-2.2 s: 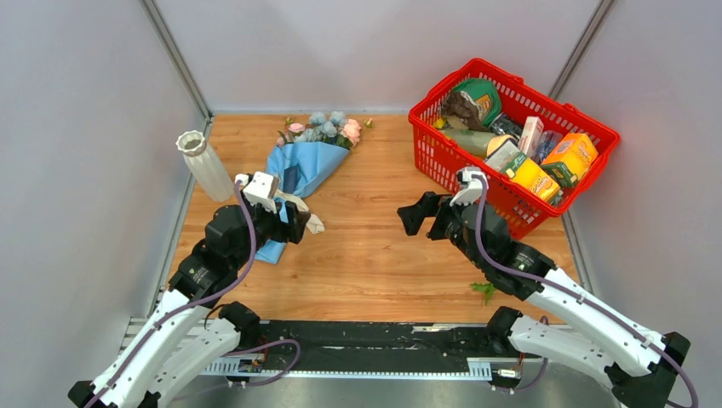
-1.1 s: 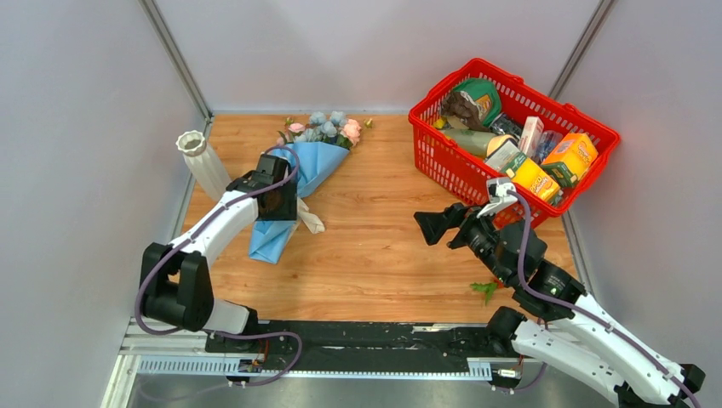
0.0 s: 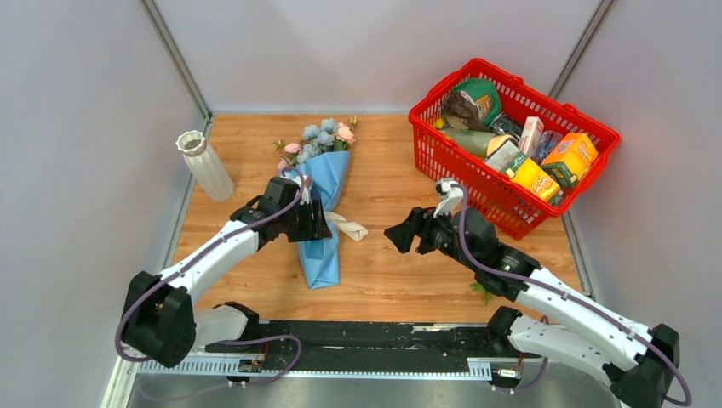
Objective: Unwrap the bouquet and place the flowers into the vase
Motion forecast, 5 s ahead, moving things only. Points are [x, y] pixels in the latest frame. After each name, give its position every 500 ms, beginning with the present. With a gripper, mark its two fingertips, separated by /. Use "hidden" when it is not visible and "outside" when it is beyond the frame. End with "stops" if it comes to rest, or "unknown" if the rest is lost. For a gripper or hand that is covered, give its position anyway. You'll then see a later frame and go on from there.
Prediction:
robot's left gripper: [315, 237]/[331, 235] [280, 198]/[297, 193] [293, 232]/[306, 228] [297, 243]/[306, 239] [301, 242]/[302, 242] stops
robot's right gripper: [386, 231]/[406, 225] [341, 238]/[362, 235] [323, 247]/[334, 245] [324, 241]/[339, 235] [336, 212]/[348, 203] [329, 223]/[340, 213] [340, 206]/[340, 206] [340, 201]/[340, 201] [339, 220]/[351, 215] [323, 203]/[339, 205] [319, 213]/[332, 216]

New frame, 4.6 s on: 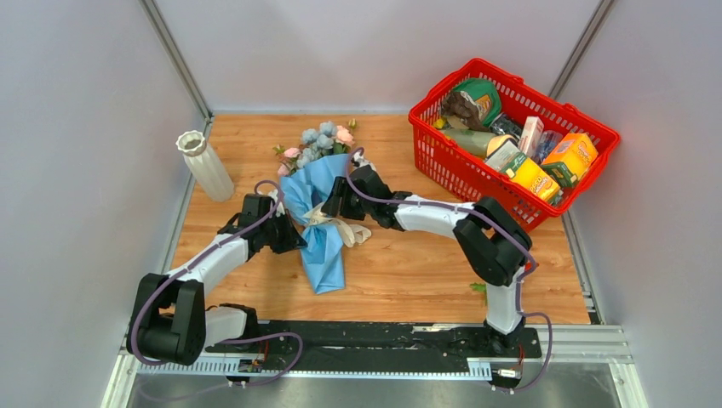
pink and blue flowers: [317, 167] [317, 167] [317, 167] [317, 167] [317, 167] [317, 167] [319, 167] [341, 166] [338, 173] stops
cream ribbon: [337, 227] [339, 228] [340, 229] [340, 227] [340, 218] [340, 208] [347, 199] [361, 198] [358, 237] [359, 245] [361, 250]
robot's right gripper: [323, 208]/[339, 210] [317, 213]/[331, 216] [308, 203]/[322, 205] [319, 210]/[319, 210] [326, 192]/[326, 192] [351, 149]/[351, 149] [411, 115]/[411, 115] [438, 119]/[438, 119] [377, 198]/[392, 196] [339, 218]/[355, 213] [340, 225]/[342, 224]

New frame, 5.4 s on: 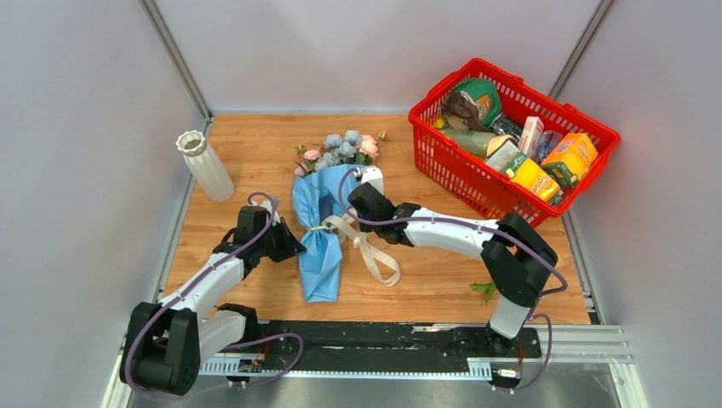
cream ribbon: [360, 246] [361, 247] [362, 249] [362, 249] [361, 248] [355, 244] [348, 239] stops
robot's right gripper: [364, 216]/[367, 216] [331, 203]/[345, 198] [311, 226]/[318, 218] [313, 230]/[319, 220] [315, 218]/[315, 218] [313, 206]/[313, 206] [316, 195]/[316, 195] [315, 215]/[327, 203] [312, 233]/[323, 216] [314, 246]/[322, 228] [314, 245]/[316, 238]

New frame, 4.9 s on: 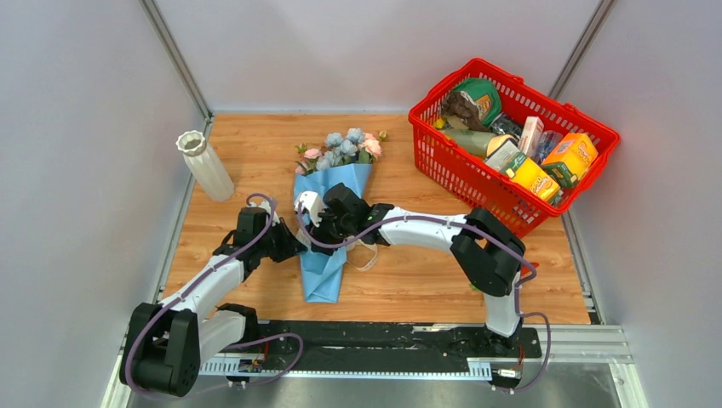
cream ribbon: [344, 241] [342, 230] [330, 183] [374, 149] [400, 178] [392, 231] [385, 245] [385, 246] [387, 244] stops
robot's right gripper: [313, 247]/[317, 237] [306, 193]/[306, 193] [333, 106]/[333, 106] [430, 39]/[430, 39] [444, 41]/[444, 41] [388, 216]/[389, 216] [380, 233]/[400, 242] [382, 223]/[397, 237] [392, 224]/[400, 234] [420, 225]/[421, 225] [429, 210]/[432, 211]

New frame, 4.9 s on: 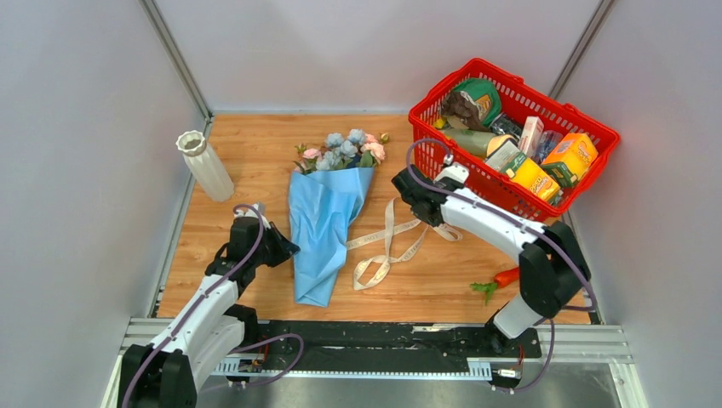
pink and blue flowers: [335, 174] [335, 174] [335, 174] [335, 175] [333, 175] [334, 175] [338, 174] [343, 168] [346, 156] [347, 153] [347, 149]
blue wrapping paper: [324, 227] [324, 228] [324, 228] [323, 229] [322, 229] [325, 228] [337, 228] [341, 221] [345, 204] [347, 199] [349, 195]
cream ribbon: [393, 242] [387, 243] [382, 243] [389, 239] [412, 232] [424, 227] stops
robot's left gripper: [297, 248]/[297, 248] [299, 248]/[299, 248] [299, 247]/[299, 247] [296, 247]/[296, 247] [293, 247]/[293, 247] [301, 251]/[301, 251] [316, 255]/[316, 255] [323, 251]/[323, 251] [330, 234]/[330, 234] [334, 218]/[334, 218] [313, 205]/[328, 200]
robot's right gripper: [430, 211]/[430, 211] [402, 234]/[426, 246] [381, 244]/[405, 256] [407, 241]/[407, 241] [465, 208]/[465, 208] [439, 210]/[442, 211] [390, 210]/[413, 212] [363, 230]/[387, 231] [360, 213]/[377, 214] [361, 194]/[379, 196] [363, 199]/[385, 202]

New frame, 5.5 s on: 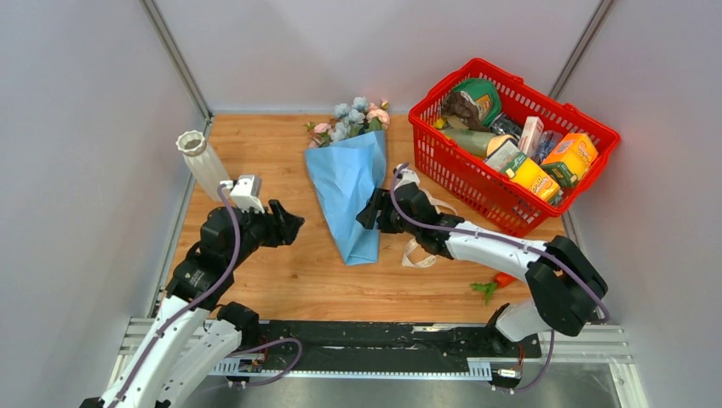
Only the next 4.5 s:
blue wrapping paper: [351, 192] [346, 195] [340, 199] [333, 203] [327, 207] [324, 208] stops
robot's left gripper: [284, 217]/[303, 218] [265, 220]/[286, 220] [259, 220]/[280, 218] [278, 226]/[296, 221] [282, 248]/[293, 238] [262, 257]/[272, 244] [246, 260]/[258, 241] [255, 258]/[265, 239] [258, 257]/[267, 239] [253, 250]/[258, 240]
robot's right gripper: [358, 216]/[376, 218] [312, 227]/[331, 222] [295, 257]/[317, 246] [310, 239]/[331, 231] [313, 227]/[336, 220] [333, 221]/[333, 221] [367, 218]/[367, 218] [369, 219]/[369, 219] stops

